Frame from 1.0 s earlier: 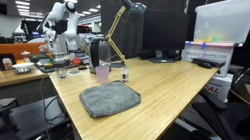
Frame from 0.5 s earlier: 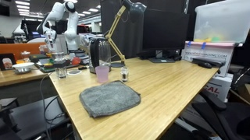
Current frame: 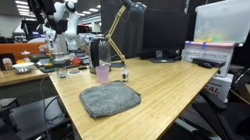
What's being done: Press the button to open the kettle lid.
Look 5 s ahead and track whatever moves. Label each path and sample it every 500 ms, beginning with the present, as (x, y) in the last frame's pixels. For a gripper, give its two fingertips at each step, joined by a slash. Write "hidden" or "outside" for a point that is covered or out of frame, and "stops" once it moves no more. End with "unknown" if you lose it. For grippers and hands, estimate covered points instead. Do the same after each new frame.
gripper: (52, 26)/(42, 24) (59, 28)/(49, 26) (69, 30)/(59, 28) (87, 37)/(75, 37) (87, 36)/(75, 36) (88, 36)/(76, 37) (93, 37)/(80, 39) (97, 40)/(90, 41) (95, 39)/(94, 39) (94, 38)/(94, 38) (91, 40)/(91, 40)

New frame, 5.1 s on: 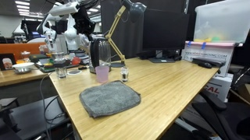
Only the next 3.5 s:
round black and silver kettle lid: (99, 39) (99, 39) (99, 37) (98, 31) (97, 28) stops
gripper: (91, 41)/(91, 41) (92, 43)/(91, 43) (92, 43)/(92, 43) (92, 44)/(92, 44) (93, 43)/(92, 43) (94, 42)/(94, 42) (96, 31)/(96, 31) (97, 30)/(94, 30)

